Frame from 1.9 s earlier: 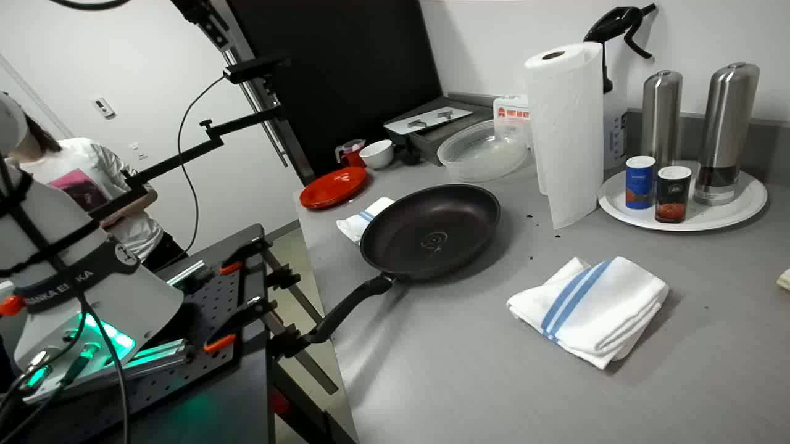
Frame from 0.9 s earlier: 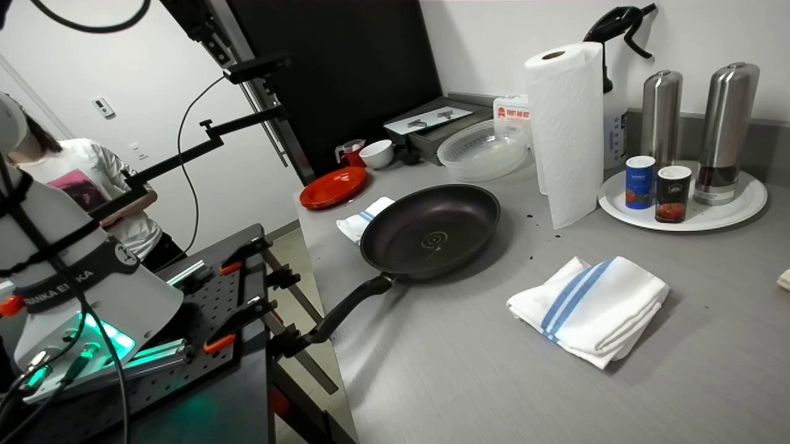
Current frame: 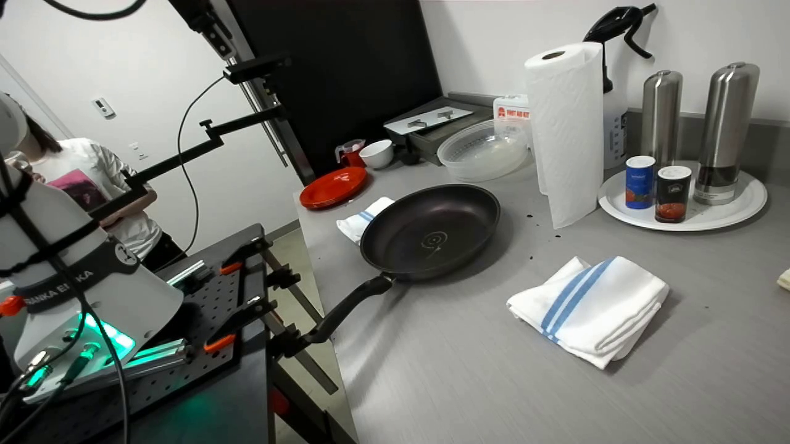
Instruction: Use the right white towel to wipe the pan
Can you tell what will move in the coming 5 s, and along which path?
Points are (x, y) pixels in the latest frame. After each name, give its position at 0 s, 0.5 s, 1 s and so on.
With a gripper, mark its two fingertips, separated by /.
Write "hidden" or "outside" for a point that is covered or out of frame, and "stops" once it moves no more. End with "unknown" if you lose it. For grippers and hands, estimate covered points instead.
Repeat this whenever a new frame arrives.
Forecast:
gripper: (233, 55)/(230, 41) (258, 75)/(255, 61) (314, 118)/(314, 101) (359, 164)/(363, 143) (414, 184)/(419, 161) (473, 198)/(478, 173) (508, 223)/(519, 192) (519, 240)/(528, 205) (539, 256)/(537, 217) (545, 277)/(541, 236) (549, 291)/(545, 249)

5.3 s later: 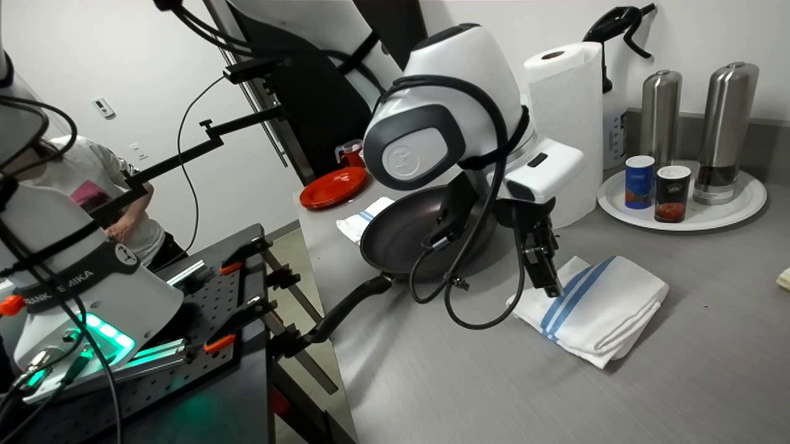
white towel with blue stripes: (590, 308) (590, 308) (590, 308) (590, 308) (590, 308) (592, 305) (595, 301) (597, 298) (601, 280) (592, 222) (549, 164)
gripper: (557, 294)/(552, 251) (575, 298)/(568, 254) (574, 313)/(566, 269) (565, 325)/(559, 280) (564, 320)/(558, 276) (565, 317)/(560, 287) (568, 306)/(567, 300) (568, 306)/(567, 300) (571, 289)/(570, 283) (569, 223)/(568, 218) (519, 163)/(518, 159)

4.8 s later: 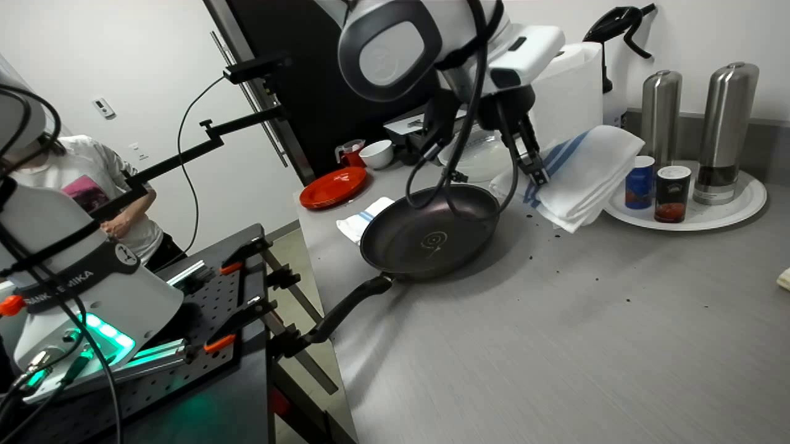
white towel with blue stripes: (576, 175) (507, 147) (458, 149) (438, 157) (426, 170) (421, 183) (426, 196) (432, 209) (454, 212) (464, 221) (469, 226)
gripper: (543, 183)/(542, 178) (483, 154)/(481, 150) (437, 156)/(436, 152) (419, 166)/(417, 163) (411, 179)/(410, 175) (401, 195)/(400, 192) (401, 212)/(401, 209) (417, 214)/(416, 211) (439, 220)/(438, 217) (453, 233)/(452, 231) (460, 240)/(459, 237)

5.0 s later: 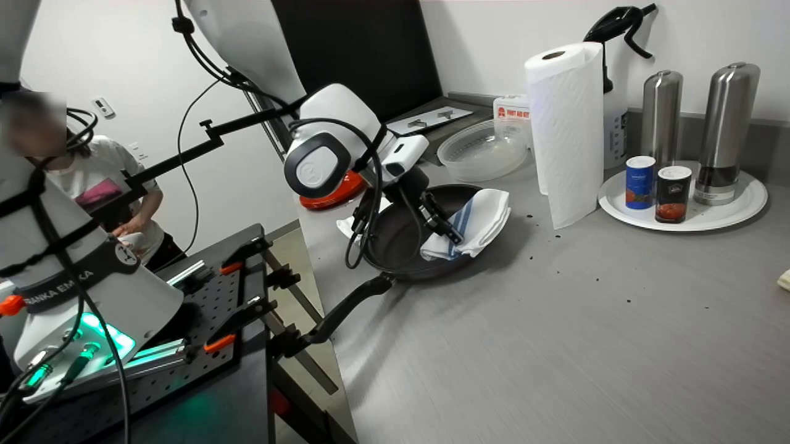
white towel with blue stripes: (469, 226) (472, 229) (472, 231) (464, 235) (456, 238) (442, 237) (425, 237) (412, 237) (405, 235) (401, 230) (404, 222)
gripper: (460, 240)/(459, 237) (465, 247)/(464, 245) (465, 250)/(464, 247) (459, 256)/(458, 253) (445, 255)/(445, 252) (429, 248)/(428, 245) (412, 247)/(412, 244) (396, 245)/(396, 241) (391, 242)/(392, 238) (384, 236)/(385, 233) (387, 225)/(388, 222)

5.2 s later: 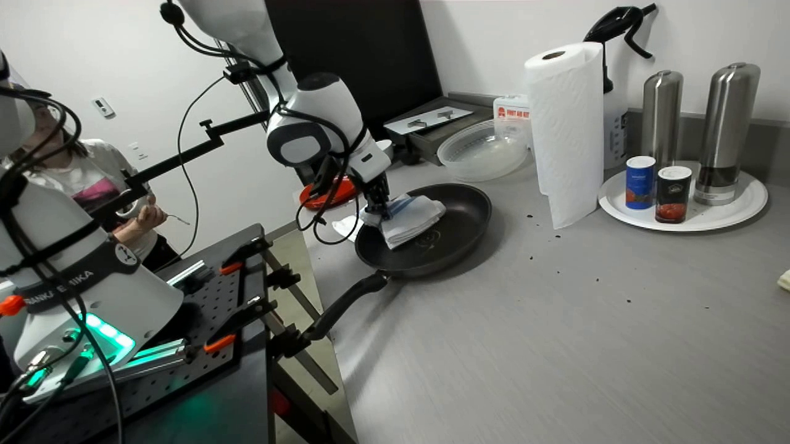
white towel with blue stripes: (405, 218) (422, 196) (469, 181) (513, 196) (529, 224) (526, 250) (522, 277) (516, 289) (508, 292) (500, 305) (496, 311)
gripper: (390, 217)/(390, 213) (405, 194)/(406, 191) (450, 179)/(450, 175) (491, 199)/(490, 194) (501, 242)/(499, 236) (491, 271)/(489, 265) (490, 284)/(488, 278) (491, 292)/(489, 286) (484, 295)/(482, 290) (483, 304)/(475, 286) (482, 312)/(466, 275)

